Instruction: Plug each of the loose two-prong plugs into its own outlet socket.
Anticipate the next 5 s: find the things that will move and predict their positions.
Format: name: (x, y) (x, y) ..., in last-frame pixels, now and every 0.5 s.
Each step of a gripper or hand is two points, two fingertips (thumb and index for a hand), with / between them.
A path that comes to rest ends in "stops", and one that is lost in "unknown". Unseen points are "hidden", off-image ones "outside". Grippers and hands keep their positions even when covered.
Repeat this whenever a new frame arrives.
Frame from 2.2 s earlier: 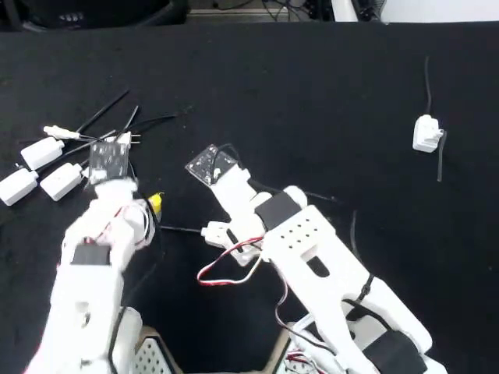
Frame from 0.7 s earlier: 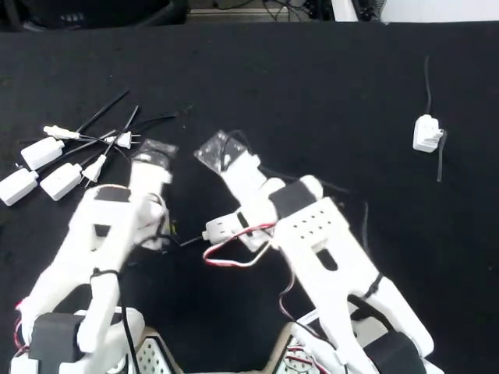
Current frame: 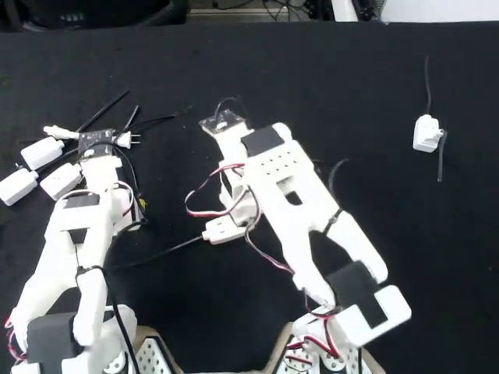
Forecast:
left gripper: (145, 206)/(139, 215) (146, 207)/(139, 216) (146, 207)/(140, 216) (146, 207)/(140, 216) (146, 207)/(140, 216) (146, 207)/(140, 216) (146, 207)/(140, 216) (146, 207)/(140, 216) (146, 207)/(140, 216) (146, 207)/(140, 216) (126, 201)/(119, 210)
right gripper: (238, 222)/(249, 216) (236, 221)/(248, 215) (236, 219)/(247, 214) (235, 219)/(247, 214) (240, 216)/(252, 212) (239, 215)/(251, 210) (234, 216)/(246, 212) (232, 216)/(244, 212) (232, 217)/(245, 213) (218, 217)/(237, 203) (227, 238)/(225, 213)

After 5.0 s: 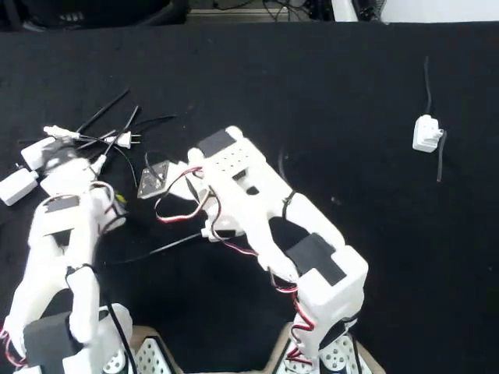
white outlet socket with black cord: (224, 227) (222, 215) (276, 172) (368, 117) (386, 119) (390, 129) (394, 134) (396, 136) hidden (396, 136) (396, 136)
left gripper: (126, 201)/(119, 210) (112, 198)/(106, 206) (104, 196)/(97, 204) (104, 196)/(97, 204) (104, 196)/(97, 204) (104, 196)/(97, 204) (104, 196)/(97, 204) (104, 196)/(97, 204) (104, 196)/(97, 204) (104, 196)/(97, 203) (101, 190)/(92, 198)
right gripper: (227, 238)/(225, 213) (227, 227)/(224, 202) (276, 184)/(282, 168) (358, 127)/(380, 125) (375, 127)/(397, 129) (379, 134)/(402, 137) (381, 127)/(407, 131) (376, 101)/(406, 105) (348, 81)/(381, 82) (279, 145)/(309, 136) (242, 212)/(267, 198)
human hand: outside outside outside outside outside outside (490, 362)/(484, 353) (497, 346)/(495, 335) outside outside outside

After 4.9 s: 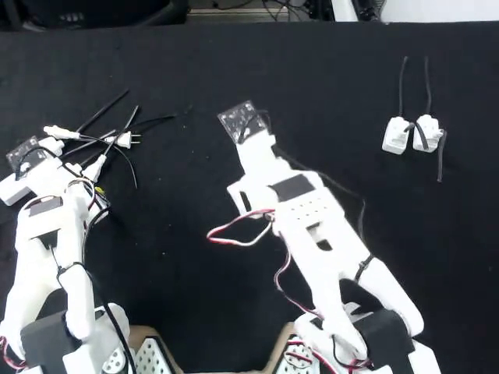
white outlet socket with black cord: (62, 181) (62, 181) (62, 181) (62, 181) (62, 181) (61, 180) (54, 178) (47, 180) (95, 207) (143, 233) (164, 247)
left gripper: (104, 192)/(97, 200) (87, 182)/(72, 187) (75, 178)/(55, 178) (62, 175)/(37, 168) (72, 183)/(47, 171) (79, 191)/(54, 174) (70, 192)/(51, 171) (68, 191)/(48, 171) (112, 216)/(92, 198) (156, 242)/(137, 225) (173, 246)/(156, 232)
right gripper: (242, 209)/(267, 195) (246, 226)/(269, 213) (246, 226)/(269, 213) (246, 226)/(269, 213) (246, 226)/(269, 213) (246, 227)/(270, 213) (246, 227)/(270, 213) (249, 226)/(273, 213) (261, 220)/(286, 211) (273, 214)/(300, 209) (278, 212)/(306, 208)

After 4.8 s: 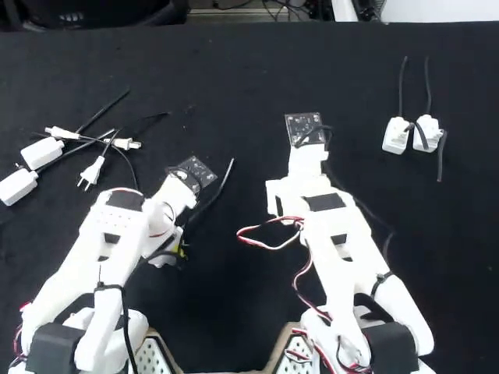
white outlet socket with black cord: (165, 247) (164, 247) (159, 242) (162, 250) (162, 250) (166, 251) (166, 251) (166, 251) (166, 251) (168, 254) (170, 257)
left gripper: (178, 257)/(157, 239) (165, 229)/(153, 222) (154, 232)/(144, 225) (132, 218)/(122, 216) (161, 243)/(150, 236) (154, 235)/(143, 229) (159, 238)/(147, 232) (163, 241)/(151, 234) (167, 245)/(154, 237) (175, 261)/(160, 251) (184, 278)/(165, 266)

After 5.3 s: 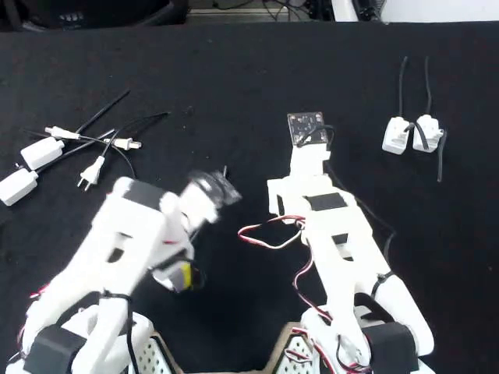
white outlet socket with black cord: (171, 259) (161, 251) (152, 244) (138, 224) (131, 215) (133, 220) (147, 233) (160, 245) (159, 245) (157, 241) (151, 245)
left gripper: (189, 288)/(168, 274) (175, 271)/(158, 259) (161, 253)/(147, 244) (148, 224)/(136, 219) (133, 197)/(122, 195) (126, 205)/(117, 205) (136, 231)/(128, 231) (151, 246)/(145, 246) (178, 211)/(171, 212) (174, 212)/(167, 213) (149, 229)/(142, 231)

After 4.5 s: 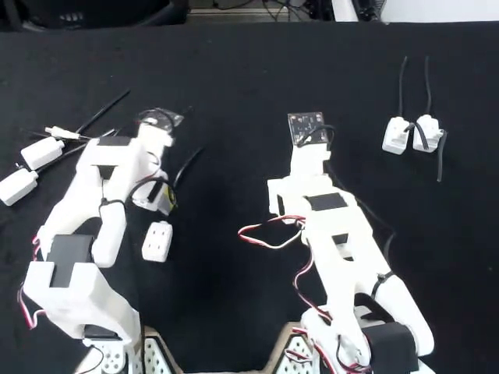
white outlet socket with black cord: (157, 241) (151, 245) (161, 249) (189, 253) (195, 256) (187, 263) (179, 271) (176, 275) (176, 276) (184, 269) (191, 263)
left gripper: (174, 212)/(167, 213) (149, 229)/(142, 231) (150, 249)/(143, 252) (180, 262)/(172, 264) (182, 251)/(173, 254) (162, 232)/(153, 236) (141, 213)/(132, 219) (147, 240)/(139, 245) (157, 265)/(149, 270) (155, 232)/(147, 239) (153, 200)/(145, 209)

